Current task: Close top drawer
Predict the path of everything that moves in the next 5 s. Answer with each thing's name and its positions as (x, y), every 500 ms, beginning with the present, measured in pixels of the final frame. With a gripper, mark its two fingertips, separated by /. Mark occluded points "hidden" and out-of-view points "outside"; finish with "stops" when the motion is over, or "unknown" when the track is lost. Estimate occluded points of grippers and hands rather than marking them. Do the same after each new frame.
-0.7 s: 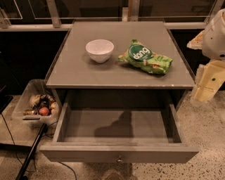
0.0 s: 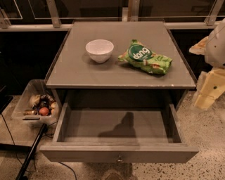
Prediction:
robot gripper: (189, 51)/(199, 108) (184, 75)/(190, 112) (179, 99)/(182, 116) (176, 115)/(177, 119) (174, 116)/(174, 120) (165, 127)/(166, 131) (160, 138)/(160, 142) (157, 146)/(157, 150) (156, 149)/(156, 153) (154, 150)/(154, 155) (146, 156)/(146, 161)

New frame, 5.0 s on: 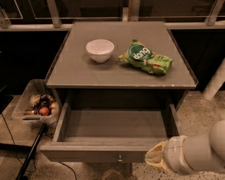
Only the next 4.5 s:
gray top drawer: (119, 127) (119, 127) (119, 127) (119, 127) (119, 124) (119, 119) (119, 114) (119, 110) (119, 107) (119, 106)
robot gripper: (146, 156)/(146, 161) (141, 161)/(141, 166) (140, 162)/(140, 167) (139, 163)/(140, 168) (139, 154)/(142, 174) (139, 142)/(144, 173) (139, 135)/(143, 154) (140, 128)/(141, 135) (140, 125)/(140, 128) (140, 124)/(140, 127)

